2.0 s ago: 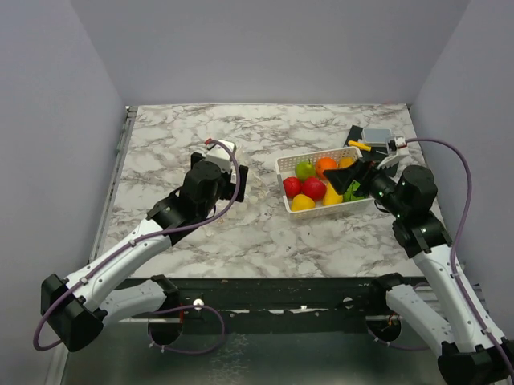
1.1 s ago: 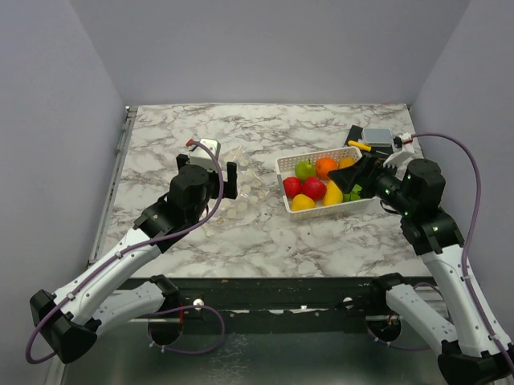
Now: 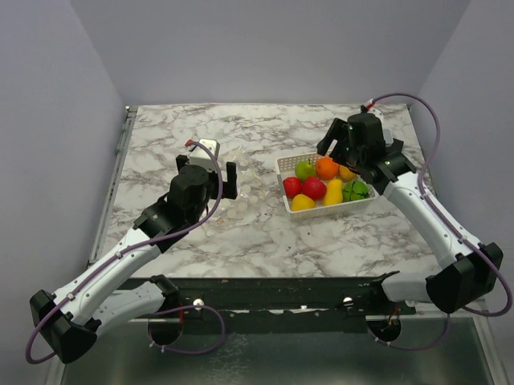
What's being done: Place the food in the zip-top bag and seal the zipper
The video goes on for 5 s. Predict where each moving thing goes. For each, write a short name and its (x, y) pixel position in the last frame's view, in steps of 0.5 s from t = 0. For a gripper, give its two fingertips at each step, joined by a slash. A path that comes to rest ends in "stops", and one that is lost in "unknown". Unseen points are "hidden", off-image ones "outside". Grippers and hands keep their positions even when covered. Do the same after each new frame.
white basket of fruit: (325, 183) (325, 183) (325, 183) (325, 183) (325, 183) (325, 183) (327, 184) (330, 187) (335, 189) (333, 193) (332, 201)
red apple: (314, 188) (314, 188) (314, 188) (314, 188) (314, 188) (315, 188) (322, 189) (328, 194) (335, 196) (333, 202) (333, 213)
robot's right gripper: (320, 145)/(341, 154) (315, 138)/(333, 150) (314, 143)/(325, 155) (314, 146)/(322, 157) (314, 151)/(319, 160) (313, 151)/(316, 156) (312, 157)/(312, 157) (308, 165)/(308, 165) (308, 172)/(308, 172) (302, 186)/(302, 186) (300, 203)/(300, 203)

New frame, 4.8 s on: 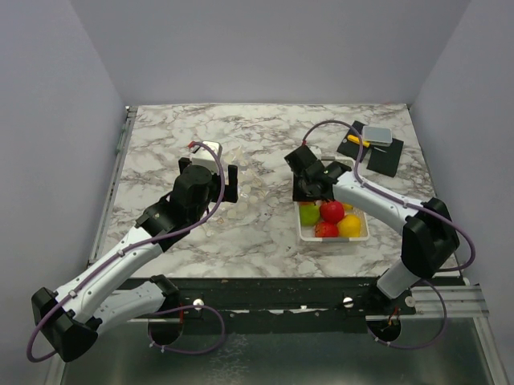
robot's left gripper: (206, 174)/(237, 179) (206, 174)/(237, 179) (203, 173)/(234, 178) (189, 169)/(222, 171) (161, 171)/(193, 165) (133, 180)/(162, 168) (119, 184)/(145, 169) stops
robot's right gripper: (299, 198)/(299, 198) (298, 203)/(302, 203) (292, 190)/(308, 191) (261, 184)/(285, 182) (225, 194)/(250, 188) (199, 199)/(222, 191) (193, 203)/(213, 193) (191, 210)/(210, 197) (194, 210)/(211, 197) (200, 208)/(209, 201) (208, 205)/(208, 205)

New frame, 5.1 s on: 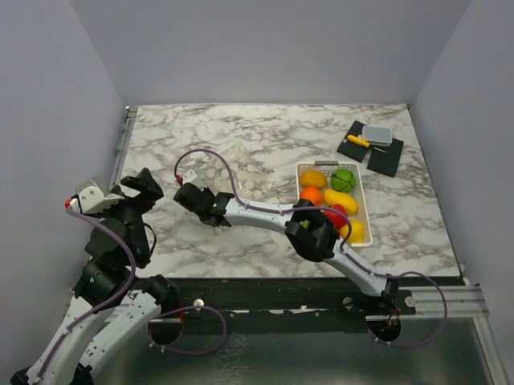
clear zip-top bag: (232, 184) (232, 179) (235, 177) (245, 180) (252, 182) (256, 183) (257, 184) (257, 184) (257, 184) (256, 184) (255, 189)
robot's left gripper: (119, 183)/(146, 168) (123, 182)/(150, 167) (146, 183)/(175, 173) (172, 191)/(197, 181) (197, 202)/(219, 193) (210, 204)/(231, 194) (217, 201)/(237, 191) (217, 196)/(237, 186) (219, 198)/(236, 190) (224, 196)/(231, 193) (226, 193)/(226, 193)
robot's right gripper: (209, 205)/(209, 205) (210, 193)/(210, 193) (221, 190)/(221, 190) (231, 188)/(231, 188) (239, 188)/(239, 188) (242, 189)/(242, 189) stops

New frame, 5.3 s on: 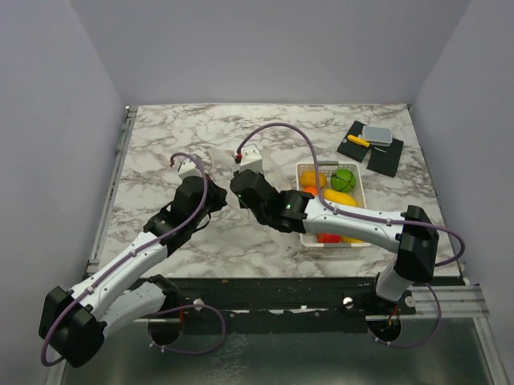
clear zip-top bag: (255, 192) (250, 187) (243, 182) (239, 178) (239, 176) (241, 173) (242, 170) (230, 174) (223, 191) (234, 203) (239, 203)
robot's left gripper: (225, 190)/(225, 190) (226, 189)/(226, 189) (224, 188)/(224, 188) (218, 177)/(218, 177) (207, 178)/(207, 178) (199, 174)/(199, 174) (199, 173)/(199, 173) (191, 165)/(191, 165) (199, 171)/(199, 171) (205, 181)/(205, 181) (213, 179)/(213, 179)
robot's right gripper: (240, 186)/(243, 186) (232, 185)/(240, 182) (239, 182)/(239, 182) (255, 177)/(255, 177) (273, 179)/(273, 179) (262, 160)/(262, 160) (248, 154)/(248, 154) (244, 167)/(244, 167) (238, 186)/(238, 186) (269, 196)/(269, 196) (275, 198)/(275, 198)

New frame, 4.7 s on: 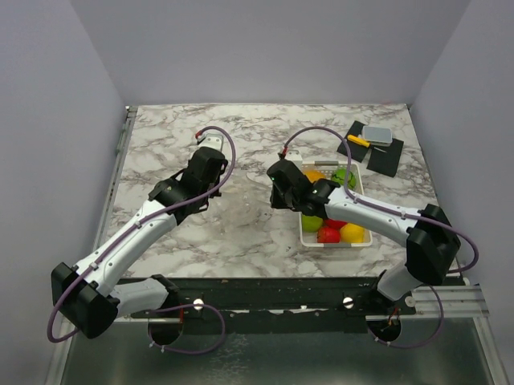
robot's left gripper: (209, 181)/(209, 181) (219, 176)/(219, 176) (226, 177)/(226, 177) (226, 183)/(226, 183) stops
robot's right gripper: (274, 198)/(274, 198) (274, 199)/(274, 199) (266, 193)/(271, 194) (266, 184)/(280, 184) (291, 188)/(312, 188) (324, 196)/(353, 201) (333, 210)/(361, 218) (327, 209)/(354, 218) (326, 214)/(351, 222) (328, 216)/(347, 221) (331, 209)/(350, 214)

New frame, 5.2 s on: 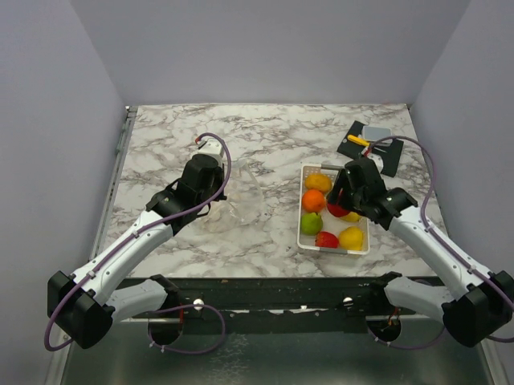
red apple: (339, 205) (316, 188) (277, 184) (249, 189) (230, 197) (211, 205) (207, 206) stops
robot's right gripper: (332, 197)/(351, 203) (313, 178)/(331, 182) (265, 178)/(284, 179) (239, 186)/(257, 186) (226, 194)/(248, 192) (226, 190)/(250, 188) (247, 186)/(273, 185) (285, 189)/(312, 190) (317, 191)/(343, 195) (311, 207)/(336, 209) (309, 214)/(327, 215)

